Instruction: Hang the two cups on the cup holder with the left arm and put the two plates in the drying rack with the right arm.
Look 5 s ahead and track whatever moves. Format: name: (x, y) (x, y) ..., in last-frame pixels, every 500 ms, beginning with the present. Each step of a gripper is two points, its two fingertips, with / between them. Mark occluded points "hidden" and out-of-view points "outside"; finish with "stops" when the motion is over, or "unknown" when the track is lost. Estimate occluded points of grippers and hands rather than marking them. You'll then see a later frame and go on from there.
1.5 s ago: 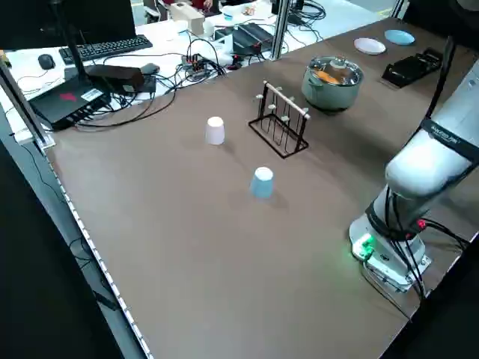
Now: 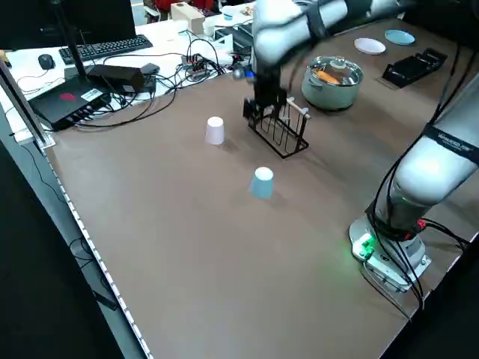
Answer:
blue cup: (262, 183) (262, 183) (262, 183) (261, 183) (263, 159) (266, 128) (269, 98) (269, 100) (269, 102) (270, 107) (271, 113)
blue plate: (400, 37) hidden hidden hidden hidden hidden (399, 40) (417, 34) (433, 29) hidden hidden
left gripper: (252, 125)/(278, 115) (252, 153)/(276, 141) (252, 180)/(275, 168) (253, 183)/(269, 173) (256, 159)/(270, 149) (259, 129)/(273, 119) (263, 99)/(275, 89) (263, 101)/(275, 91) (260, 103)/(271, 94) (236, 111)/(251, 102) (213, 118)/(231, 110)
right gripper: outside outside outside outside outside outside (411, 36)/(415, 36) (420, 27)/(424, 25) (428, 20)/(431, 17) (430, 26)/(433, 23) (432, 32)/(435, 29)

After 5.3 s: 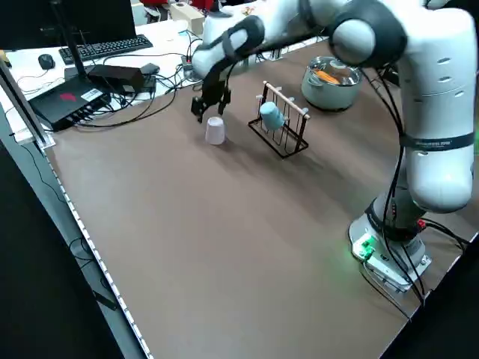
pale lilac cup: (215, 131) (213, 131) (212, 129) (212, 127) (212, 125) (231, 105) (253, 82) (259, 89) (260, 94) (261, 99) (261, 100)
left gripper: (200, 122)/(221, 114) (197, 126)/(218, 116) (199, 126)/(218, 116) (202, 125)/(218, 116) (205, 124)/(218, 115) (225, 104)/(236, 95) (249, 82)/(257, 73) (253, 88)/(262, 79) (255, 94)/(263, 84) (256, 99)/(264, 88) (257, 101)/(264, 90)
right gripper: (433, 35)/(436, 32) (433, 41)/(436, 38) (430, 40)/(438, 39) (426, 38)/(440, 37) (423, 35)/(441, 36) (412, 29)/(431, 31) (400, 22)/(419, 26) (387, 26)/(406, 31) (383, 35)/(400, 37) (381, 45)/(396, 44) (381, 47)/(392, 47)

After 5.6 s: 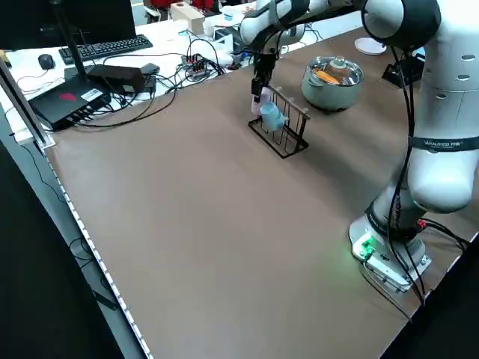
pale lilac plate: (370, 46) hidden hidden hidden hidden hidden (428, 40) (427, 46) (425, 52) stops
left gripper: (257, 102)/(265, 91) (253, 86)/(265, 77) (249, 70)/(266, 63) (245, 54)/(267, 50) (253, 41)/(275, 37) (260, 28)/(283, 25) (266, 19)/(289, 16) stops
right gripper: (383, 46)/(388, 47) (390, 37)/(395, 37) (397, 28)/(401, 26) (404, 19)/(408, 17) (411, 21)/(415, 19) (418, 24)/(422, 21) (423, 27)/(427, 24) (422, 32)/(426, 29) (420, 36)/(427, 34) (417, 35)/(432, 33) (415, 33)/(437, 32)

